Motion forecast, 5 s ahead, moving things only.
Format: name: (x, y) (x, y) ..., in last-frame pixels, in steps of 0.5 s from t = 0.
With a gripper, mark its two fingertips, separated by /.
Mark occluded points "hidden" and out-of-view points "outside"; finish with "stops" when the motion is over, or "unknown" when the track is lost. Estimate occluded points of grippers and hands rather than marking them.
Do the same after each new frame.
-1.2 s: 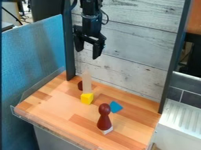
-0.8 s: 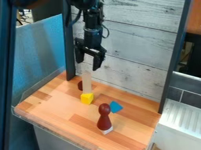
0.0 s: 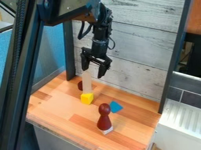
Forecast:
tall wooden block: (87, 83) (87, 83) (87, 83) (87, 83) (87, 83) (93, 77) (101, 74) (108, 81) (109, 85) (108, 87) (108, 89)
black robot gripper: (85, 70)/(100, 78) (83, 70)/(98, 77) (81, 73)/(95, 80) (82, 77)/(93, 83) (83, 79)/(91, 83) (88, 72)/(97, 77) (97, 70)/(105, 74) (105, 77)/(113, 81) (105, 80)/(113, 85) (105, 83)/(113, 88) (103, 84)/(113, 90)

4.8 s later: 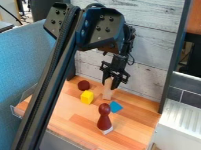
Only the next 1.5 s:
tall wooden block: (108, 89) (108, 89) (108, 88) (100, 91)
black robot gripper: (104, 84)/(112, 89) (101, 83)/(114, 90) (96, 76)/(110, 82) (80, 56)/(95, 58)

